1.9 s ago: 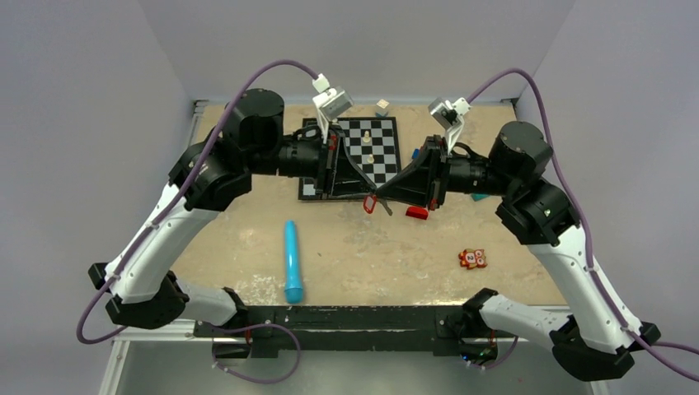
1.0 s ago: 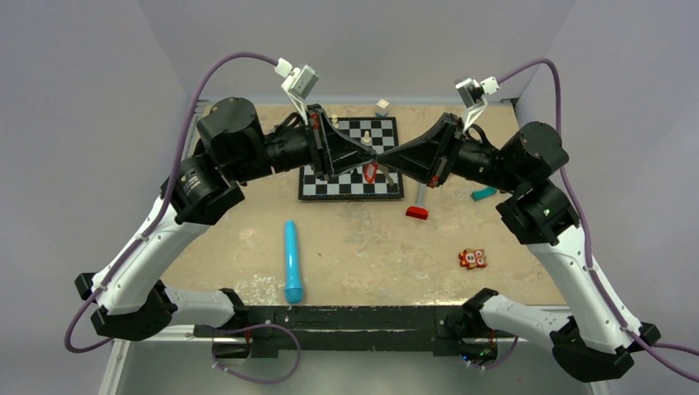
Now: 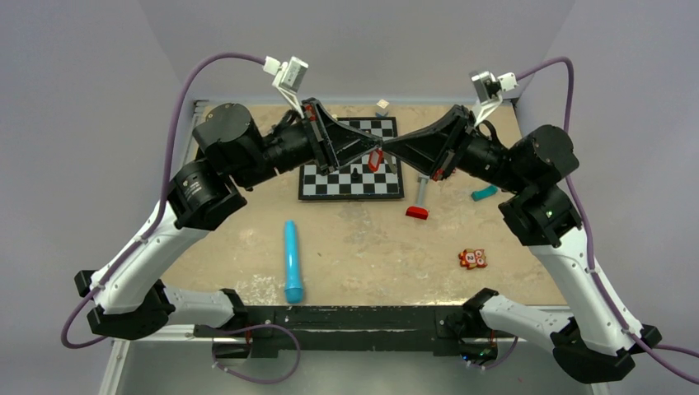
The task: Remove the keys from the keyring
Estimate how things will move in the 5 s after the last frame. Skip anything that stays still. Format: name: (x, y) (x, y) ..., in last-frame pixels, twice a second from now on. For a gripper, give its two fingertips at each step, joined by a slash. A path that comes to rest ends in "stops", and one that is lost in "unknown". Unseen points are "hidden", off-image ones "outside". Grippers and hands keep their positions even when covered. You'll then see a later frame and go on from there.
keyring with key and red tag: (380, 159) (378, 165) (378, 169) (392, 183) (379, 214) (375, 216) (377, 211) stops
robot's left gripper: (381, 141)/(381, 141) (380, 142)/(386, 145) (361, 155)/(378, 167) (328, 164)/(349, 181) (334, 171)/(355, 189) (355, 182)/(362, 196) (365, 187)/(368, 194) (368, 193)/(370, 197) (366, 183)/(371, 194) (368, 187)/(372, 193) (372, 192)/(372, 192)
robot's right gripper: (381, 143)/(381, 143) (380, 145)/(380, 145) (375, 151)/(375, 151) (392, 171)/(392, 171) (379, 209)/(379, 209) (373, 204)/(373, 204) (375, 197)/(375, 197) stops

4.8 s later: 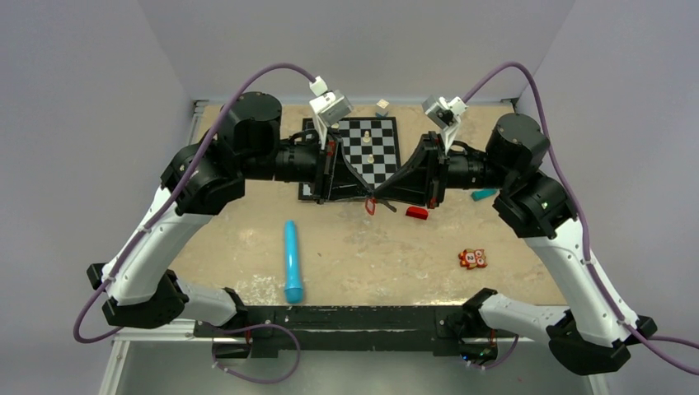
keyring with key and red tag: (376, 204) (376, 213) (378, 219) (380, 220) (380, 209) (389, 205) (378, 207) (379, 211) (376, 212) stops
robot's left gripper: (372, 191)/(372, 191) (372, 199)/(372, 199) (374, 209)/(374, 209) (378, 212)/(378, 212) (377, 197)/(377, 197) (390, 195)/(390, 195) (383, 194)/(383, 194) (380, 197)/(380, 197) stops
robot's right gripper: (375, 191)/(375, 191) (376, 196)/(376, 196) (376, 205)/(376, 205) (377, 207)/(377, 207) (376, 192)/(376, 192) (373, 193)/(372, 177) (380, 199)/(380, 187) (380, 198)/(380, 189) (381, 199)/(381, 193) stops

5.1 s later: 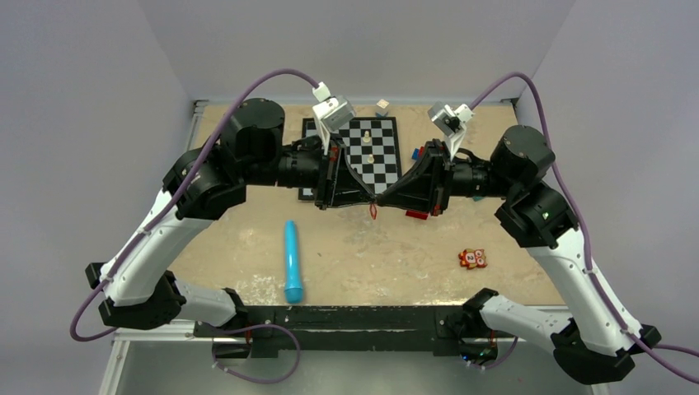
keyring with key and red tag: (374, 210) (373, 214) (374, 215) (376, 217) (377, 218) (377, 203) (378, 192) (375, 194) (375, 207) stops
robot's left gripper: (375, 197)/(375, 198) (353, 180)/(358, 193) (371, 199)/(373, 204) (374, 205)/(375, 207) (375, 207)/(375, 208) (373, 191)/(373, 191) (373, 181)/(373, 181) (355, 163)/(364, 186) (361, 180)/(367, 198) (375, 190)/(378, 201) (377, 195)/(379, 202)
robot's right gripper: (379, 198)/(379, 198) (378, 200)/(378, 200) (378, 200)/(378, 200) (378, 201)/(378, 201) (379, 202)/(379, 202) (375, 185)/(375, 185) (374, 175)/(374, 175) (375, 179)/(375, 179) (379, 194)/(379, 194) stops

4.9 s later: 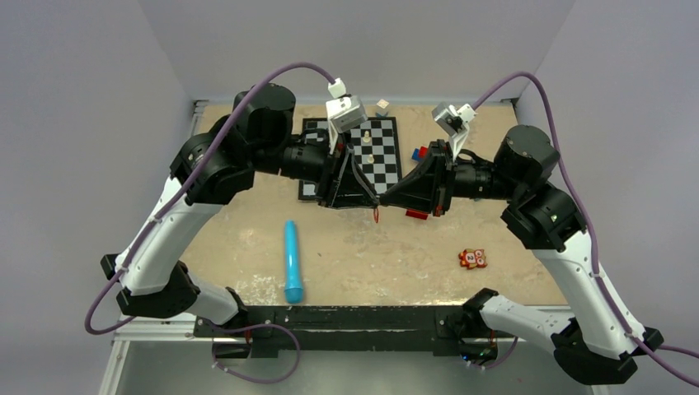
keyring with key and red tag: (376, 213) (377, 212) (377, 210) (378, 205) (377, 197) (375, 185) (373, 171) (374, 173) (376, 188) (378, 203) (378, 210)
robot's left gripper: (376, 194)/(378, 203) (380, 199)/(380, 199) (380, 197)/(380, 197) (383, 190)/(383, 190) (383, 186)/(383, 186) (378, 168)/(378, 168) (375, 152)/(375, 152) (371, 143)/(376, 152) (362, 150)/(375, 174) (370, 157)/(378, 186) (375, 175)/(382, 202)
robot's right gripper: (382, 196)/(382, 196) (382, 197)/(382, 197) (381, 196)/(381, 196) (381, 186)/(381, 186) (381, 184)/(381, 184) (379, 169)/(379, 169) (375, 153)/(375, 153) (376, 151)/(376, 151) (378, 171)/(378, 171) (383, 189)/(383, 189) (383, 196)/(383, 196)

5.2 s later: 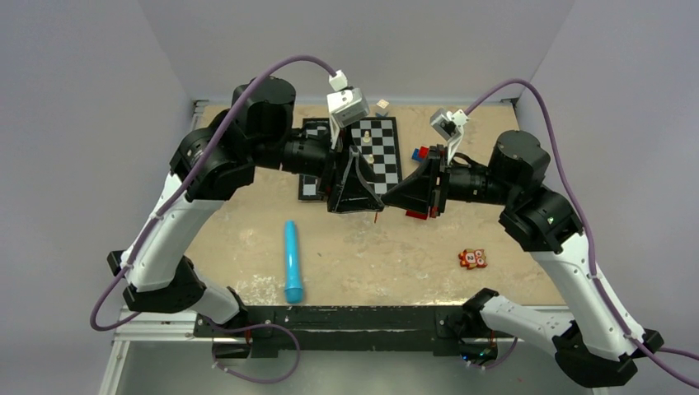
keyring with key and red tag: (377, 213) (378, 213) (378, 211) (378, 211) (377, 208) (377, 202) (375, 183) (374, 167) (374, 154) (372, 146) (372, 145)
robot's left gripper: (377, 179)/(384, 205) (382, 183)/(387, 208) (387, 190)/(391, 210) (383, 193)/(386, 208) (381, 194)/(381, 195) (380, 189)/(380, 189) (377, 167)/(377, 167) (375, 152)/(375, 152) (375, 135)/(375, 135) (372, 124)/(372, 124) (371, 123)/(373, 124)
robot's right gripper: (383, 197)/(383, 197) (384, 197)/(384, 197) (386, 194)/(386, 194) (385, 191)/(385, 191) (384, 190)/(384, 190) (384, 185)/(384, 185) (379, 164)/(379, 164) (377, 149)/(377, 149) (378, 133)/(378, 133) (376, 123)/(376, 123) (376, 123)/(376, 123)

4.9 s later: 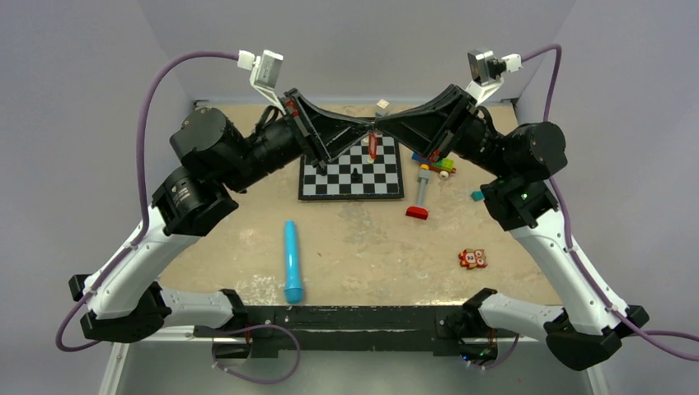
keyring with key and red tag: (372, 143) (372, 162) (376, 192) (376, 202) (377, 203) (376, 201) (374, 197) (372, 185) (373, 176) (373, 167) (372, 161)
robot's left gripper: (372, 123)/(372, 123) (354, 135)/(369, 147) (358, 162)/(360, 179) (371, 182)/(371, 188) (373, 182)/(373, 187) (375, 186)/(375, 186) (374, 183)/(374, 183) (371, 169)/(371, 170) (372, 161)/(372, 161) (372, 149)/(372, 149) (370, 142)/(370, 142)
robot's right gripper: (376, 122)/(376, 122) (376, 146)/(376, 146) (381, 176)/(381, 176) (380, 184)/(380, 184) (380, 183)/(380, 183) (378, 181)/(378, 181) (377, 179)/(377, 179) (376, 166)/(376, 166) (377, 157)/(377, 157) (376, 146)/(376, 146) (375, 140)/(375, 140)

